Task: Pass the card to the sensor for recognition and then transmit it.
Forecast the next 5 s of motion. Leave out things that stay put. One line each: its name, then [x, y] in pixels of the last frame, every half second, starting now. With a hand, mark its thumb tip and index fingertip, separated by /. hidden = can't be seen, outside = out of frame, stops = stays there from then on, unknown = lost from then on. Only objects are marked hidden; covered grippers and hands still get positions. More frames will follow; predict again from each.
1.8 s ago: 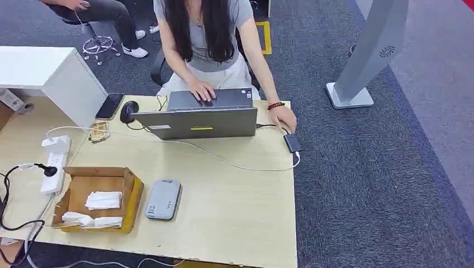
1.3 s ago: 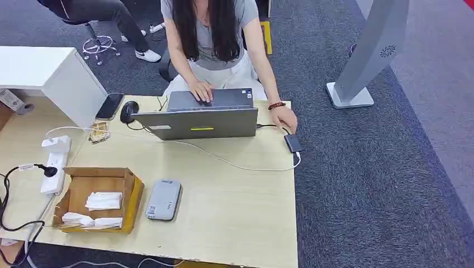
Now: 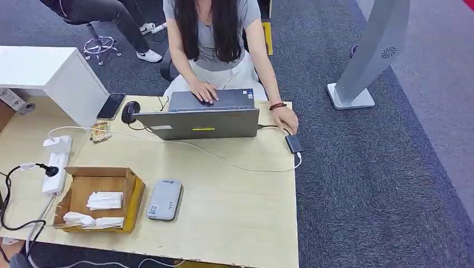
robot hand: [24, 241]/[0, 241] [53, 190]/[1, 184] [85, 140]/[54, 106] [107, 108]/[88, 57] [110, 99]/[96, 66] [109, 92]/[102, 83] [110, 93]/[104, 85] [117, 105]/[112, 98] [151, 170]/[153, 162] [163, 196]/[167, 189] [159, 198]/[163, 190]
human hand on the left: [215, 90]/[218, 100] [167, 106]/[161, 113] [135, 98]/[120, 98] [115, 95]/[95, 89] [115, 92]/[89, 79] [130, 94]/[100, 82] [154, 108]/[139, 113] stops

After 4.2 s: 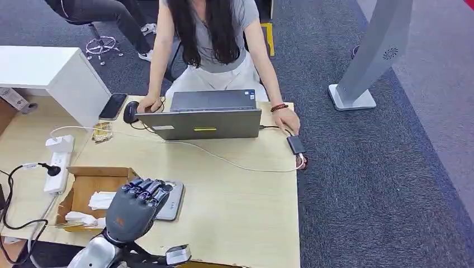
yellow printed card: hidden hidden hidden hidden hidden hidden hidden hidden hidden [115, 70] [138, 108]
robot hand: [164, 195]/[170, 188] [161, 197]/[165, 189] [158, 199]/[161, 191] [156, 200]/[158, 192] [154, 202]/[156, 193] [153, 202]/[155, 193] [149, 161]/[149, 152] [136, 109]/[134, 100] [119, 70]/[116, 58] [111, 53]/[105, 26] [124, 86]/[115, 43]
human hand on the left: [155, 109]/[141, 113] [155, 109]/[141, 113] [155, 109]/[141, 113] [155, 109]/[141, 113] [155, 109]/[141, 113] [155, 109]/[141, 113] [156, 109]/[142, 113] [142, 91]/[134, 97] [117, 60]/[120, 70] [115, 64]/[116, 71] [139, 99]/[131, 100]

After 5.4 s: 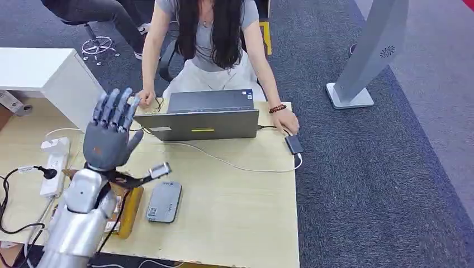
robot hand: [141, 130]/[138, 98] [140, 160]/[133, 133] [139, 215]/[139, 192] [131, 237]/[136, 207] [123, 259]/[132, 221] [119, 255]/[126, 215] [117, 246]/[120, 205] [114, 237]/[113, 195] [110, 236]/[107, 193] [105, 235]/[100, 192] [103, 236]/[97, 192]
human hand on the right: [282, 133]/[293, 135] [284, 133]/[294, 135] [284, 133]/[295, 135] [279, 110]/[289, 116] [274, 86]/[284, 96] outside outside outside outside outside outside
background person's hand: outside outside outside outside [93, 28]/[90, 33] [90, 30]/[87, 36] [85, 33]/[82, 39] [80, 36]/[77, 42] [82, 36]/[79, 42] stops

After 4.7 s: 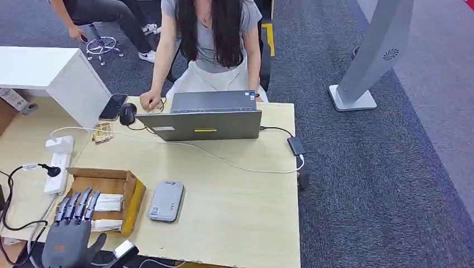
open yellow cardboard box: [100, 201] [100, 201] [100, 201] [100, 201] [100, 201] [100, 201] [100, 201] [100, 201] [99, 206] [97, 211] [97, 212]
white wrapped packet: [105, 201] [105, 201] [105, 201] [105, 201] [105, 201] [105, 201] [105, 201] [105, 201] [104, 208] [102, 216] [102, 218]
long white wrapped bundle: [93, 223] [93, 223] [93, 223] [93, 223] [93, 223] [93, 223] [93, 223] [93, 223] [91, 227] [90, 232] [90, 233]
robot hand: [104, 235]/[98, 191] [103, 236]/[96, 192] [102, 238]/[95, 193] [103, 239]/[95, 195] [104, 240]/[96, 196] [104, 240]/[96, 196] [104, 241]/[96, 197] [103, 244]/[95, 199] [101, 242]/[97, 211] [98, 238]/[100, 225] [97, 237]/[100, 227]

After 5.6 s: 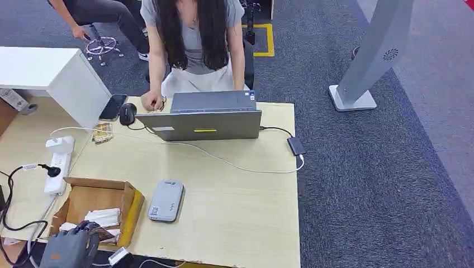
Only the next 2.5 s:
brown card: [101, 234] [105, 203] [109, 172] [111, 140] [101, 106] [91, 71]
robot hand: [96, 235]/[98, 225] [100, 204]/[102, 195] [105, 173]/[107, 164] [107, 141]/[108, 133] [99, 108]/[97, 97] [90, 75]/[85, 61]
human hand on the left: [160, 105]/[153, 110] [153, 108]/[145, 111] [145, 110]/[137, 112] [136, 108]/[128, 110] [118, 91]/[113, 96] [100, 73]/[97, 82]
background person's hand: [88, 36]/[84, 41] [86, 32]/[82, 37] [83, 28]/[80, 34] [81, 25]/[78, 30] outside outside

